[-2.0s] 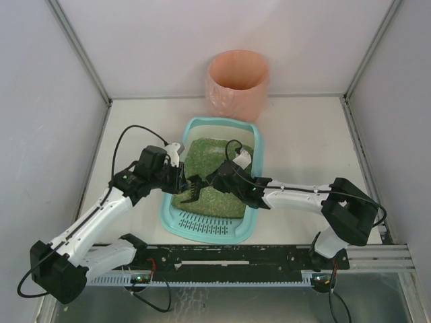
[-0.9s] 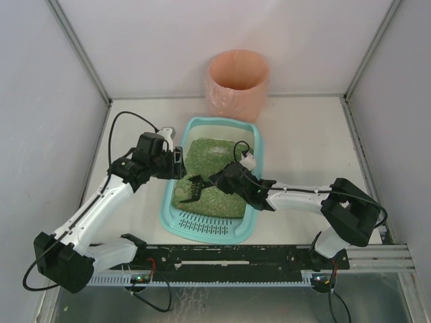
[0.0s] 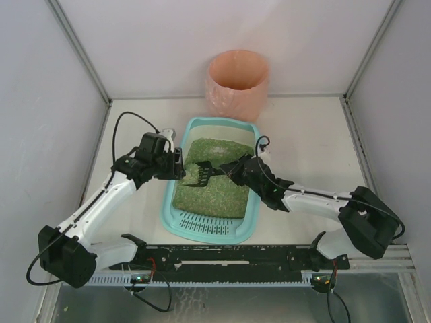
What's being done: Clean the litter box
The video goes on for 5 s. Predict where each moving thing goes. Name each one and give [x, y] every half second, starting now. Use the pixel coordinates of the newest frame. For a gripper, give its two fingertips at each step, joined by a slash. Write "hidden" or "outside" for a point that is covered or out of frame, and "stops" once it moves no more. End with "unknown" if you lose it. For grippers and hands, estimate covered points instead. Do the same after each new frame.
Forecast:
black slotted litter scoop: [209, 173] [220, 171] [235, 164] [237, 162] [238, 161] [237, 160] [234, 159] [230, 158] [227, 157] [224, 157] [218, 158]
pale litter clump: [189, 176] [198, 172] [215, 164] [219, 164] [223, 163] [225, 163] [222, 162] [219, 161] [216, 161] [213, 162] [207, 163]
robot's left gripper: [173, 173]/[186, 174] [172, 172]/[186, 172] [163, 147]/[180, 146] [154, 141]/[172, 139] [154, 142]/[171, 138] [153, 144]/[171, 140] [151, 149]/[169, 146] [147, 151]/[166, 148] stops
robot's right gripper: [221, 166]/[222, 167] [235, 165]/[236, 166] [255, 160]/[256, 160] [258, 160]/[259, 161] [260, 159]/[260, 160] [258, 158]/[259, 159] [254, 152]/[254, 153] [257, 152]/[257, 153] [246, 151]/[247, 152] [249, 147]/[249, 148] [249, 142]/[249, 143]

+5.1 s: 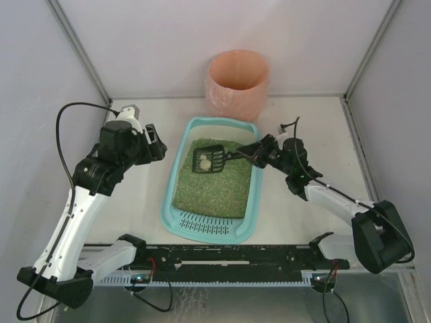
black slotted litter scoop: [217, 158] [232, 150] [227, 139] [240, 85] [255, 53] [262, 49] [254, 49] [239, 77] [235, 133] [224, 179] [204, 197]
pale litter clump: [205, 164] [220, 152] [216, 139] [229, 81] [243, 56] [245, 74] hidden hidden hidden hidden hidden
robot's right gripper: [237, 149]/[238, 150] [241, 152]/[242, 153] [247, 140]/[248, 141] [265, 79]/[265, 80] [272, 44]/[273, 45] [260, 44]/[261, 44] [254, 37]/[256, 36] [256, 70]/[258, 70] [257, 132]/[259, 131] [227, 165]/[228, 164] [199, 189]/[200, 188]

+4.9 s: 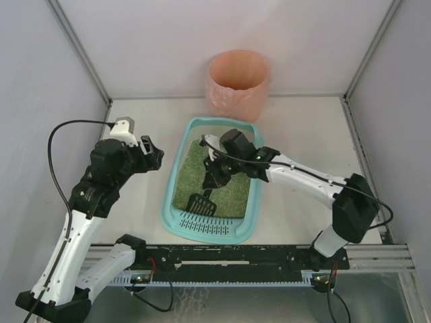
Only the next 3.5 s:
black slotted litter scoop: [204, 199] [205, 183] [237, 134] [234, 146] [229, 159] [229, 163] stops
robot's left gripper: [144, 153]/[163, 152] [145, 153]/[164, 153] [145, 152]/[165, 152] [145, 148]/[165, 148] [146, 148]/[166, 148] [143, 148]/[164, 146] [126, 153]/[151, 145] [117, 161]/[142, 148]
robot's right gripper: [202, 188]/[203, 187] [203, 170]/[204, 169] [235, 123]/[236, 122] [225, 133]/[226, 133] [233, 148]/[239, 146] [271, 136]/[284, 136] [290, 126]/[312, 133] [296, 126]/[318, 134]

